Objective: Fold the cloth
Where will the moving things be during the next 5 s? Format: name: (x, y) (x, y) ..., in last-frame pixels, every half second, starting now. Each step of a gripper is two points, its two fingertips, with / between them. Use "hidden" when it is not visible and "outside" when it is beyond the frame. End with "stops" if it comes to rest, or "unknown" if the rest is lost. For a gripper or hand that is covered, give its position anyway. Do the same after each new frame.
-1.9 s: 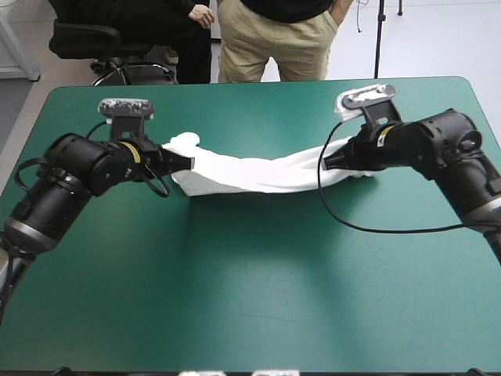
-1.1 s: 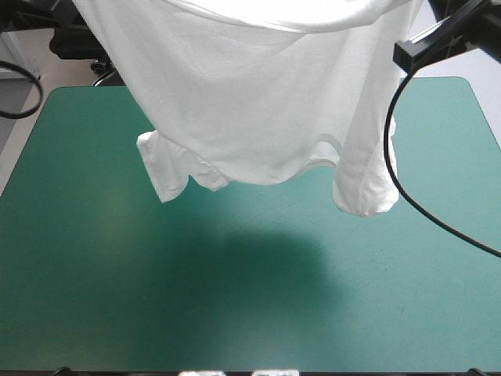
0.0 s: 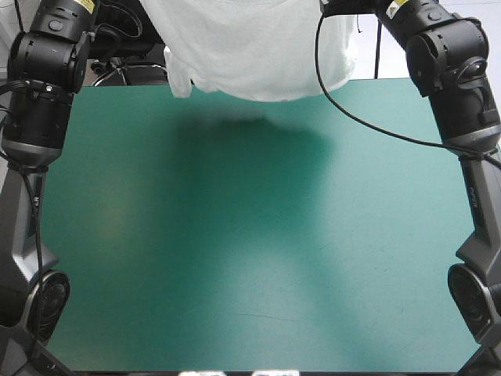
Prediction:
white T-shirt: (257, 43) (267, 76) (270, 140) (263, 193) (264, 217) (265, 229) stops
left gripper: (135, 0)/(137, 0) (154, 55)/(156, 58) (164, 179)/(165, 181) (146, 265)/(147, 268) (140, 289)/(142, 301) (143, 295)/(145, 322) (144, 236)/(147, 265) (166, 182)/(175, 203) (173, 182)/(191, 194) (178, 192)/(201, 197) (190, 195)/(201, 199)
right gripper: (348, 0)/(351, 0) (356, 62)/(358, 59) (356, 175)/(358, 173) (350, 259)/(353, 257) (354, 284)/(352, 273) (360, 287)/(352, 262) (378, 228)/(369, 196) (387, 206)/(378, 173) (389, 204)/(380, 171) stops

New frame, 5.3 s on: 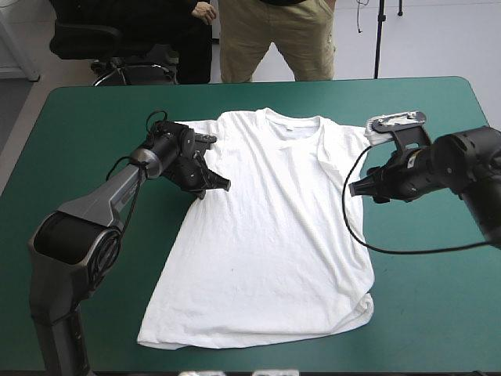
white T-shirt: (265, 232) (265, 232) (265, 232) (265, 232) (266, 231) (267, 219) (269, 182) (269, 128) (266, 91) (264, 107) (261, 184)
left gripper: (197, 197)/(200, 198) (197, 197)/(200, 198) (197, 197)/(200, 198) (197, 197)/(200, 198) (196, 194)/(200, 196) (184, 164)/(187, 166) (164, 112)/(166, 114) (148, 65)/(151, 67) (150, 44)/(152, 46) (158, 97)/(160, 100) (160, 229)/(163, 232)
right gripper: (378, 202)/(370, 171) (346, 190)/(370, 184) (348, 198)/(372, 194) (350, 203)/(369, 201) (354, 197)/(362, 196) (362, 160)/(365, 158) (375, 108)/(377, 106) (386, 70)/(388, 67) (373, 45)/(376, 43) (364, 95)/(366, 93) (362, 219)/(364, 217)

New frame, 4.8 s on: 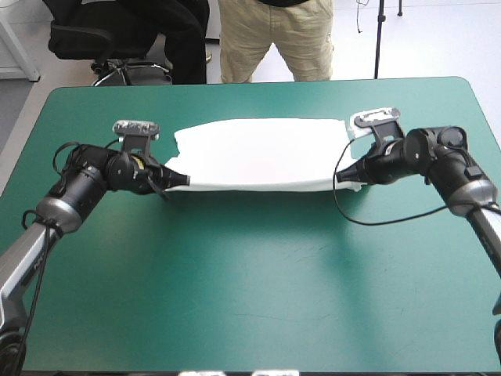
white T-shirt: (263, 156) (258, 216) (256, 223) stops
left gripper: (166, 183)/(168, 185) (154, 283)/(156, 285) (153, 250)/(152, 271) (139, 225)/(138, 253) (132, 220)/(132, 248) (132, 220)/(132, 248) (132, 219)/(132, 248) (132, 219)/(132, 248) (133, 220)/(133, 248) (136, 222)/(136, 251) (141, 240)/(145, 262)
right gripper: (362, 179)/(364, 177) (362, 265)/(364, 263) (368, 250)/(362, 230) (375, 224)/(367, 196) (373, 216)/(380, 200) (371, 219)/(393, 218) (370, 218)/(384, 218) (359, 209)/(363, 208) (314, 197)/(319, 196) (300, 206)/(313, 202) (316, 196)/(328, 185)

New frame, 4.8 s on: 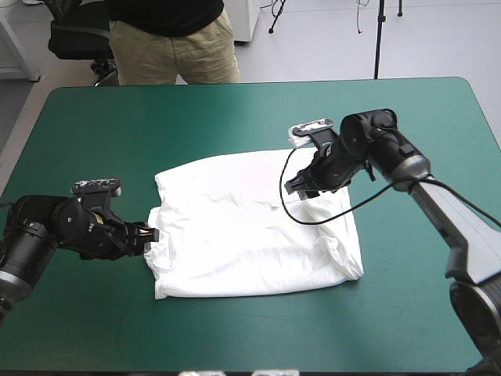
white T-shirt: (254, 225) (254, 225) (254, 225) (254, 225) (254, 225) (254, 225) (252, 217) (249, 191) (246, 180) (246, 176) (246, 175)
left gripper: (141, 226)/(139, 254) (140, 262)/(154, 276) (146, 289)/(164, 292) (160, 291)/(163, 292) (160, 291)/(163, 292) (160, 291)/(163, 292) (157, 272)/(160, 273) (150, 208)/(153, 210) (164, 166)/(167, 167) (170, 162)/(173, 163) (160, 157)/(181, 159)
right gripper: (302, 199)/(319, 193) (338, 192)/(342, 174) (360, 196)/(356, 170) (349, 237)/(358, 221) (346, 267)/(365, 261) (345, 276)/(353, 274) (343, 256)/(346, 255) (332, 196)/(335, 195) (326, 158)/(329, 157) (324, 160)/(327, 158) (319, 154)/(343, 153)

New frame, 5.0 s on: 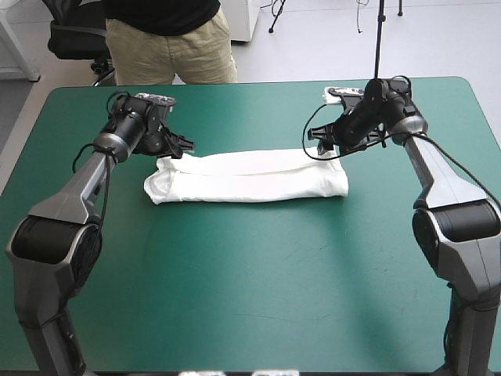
white T-shirt: (246, 175) (246, 175) (246, 175) (246, 175) (245, 175) (242, 171) (238, 166) (231, 164) (224, 162) (204, 174) (201, 178)
left gripper: (157, 157)/(179, 158) (231, 173)/(237, 174) (247, 184)/(250, 186) (247, 186)/(250, 187) (247, 186)/(250, 187) (247, 186)/(250, 187) (235, 188)/(238, 189) (196, 194)/(199, 196) (158, 200)/(160, 202) (142, 232)/(144, 234) (144, 236)/(145, 238)
right gripper: (319, 154)/(343, 154) (322, 144)/(344, 143) (321, 148)/(345, 147) (319, 170)/(346, 168) (317, 176)/(328, 175) (310, 162)/(314, 160) (296, 148)/(299, 146) (273, 145)/(276, 143) (250, 143)/(253, 140) (203, 168)/(207, 165) (203, 168)/(219, 165)

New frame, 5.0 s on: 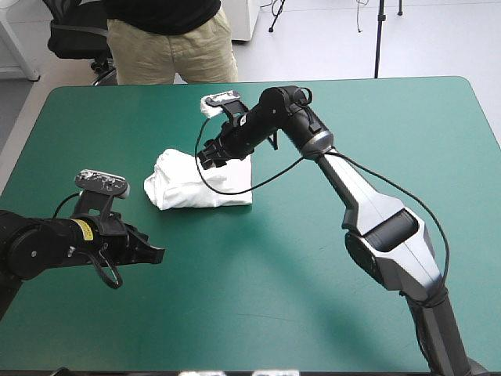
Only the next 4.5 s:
white T-shirt: (200, 179) (200, 179) (200, 179) (222, 176) (258, 171) (299, 169) (359, 178) (419, 188) (453, 194) (454, 196)
left gripper: (144, 236)/(146, 238) (146, 235)/(148, 238) (148, 235)/(150, 237) (152, 236)/(153, 239) (157, 238)/(158, 240) (161, 239)/(162, 242) (161, 238)/(163, 240) (162, 237)/(163, 239) (162, 234)/(164, 236) (163, 230)/(165, 233)
right gripper: (204, 168)/(220, 165) (219, 174)/(230, 171) (235, 179)/(241, 176) (263, 178)/(266, 176) (298, 173)/(302, 171) (339, 172)/(343, 170) (401, 183)/(404, 182) (463, 195)/(466, 194) (494, 194)/(499, 194) (482, 176)/(499, 180)

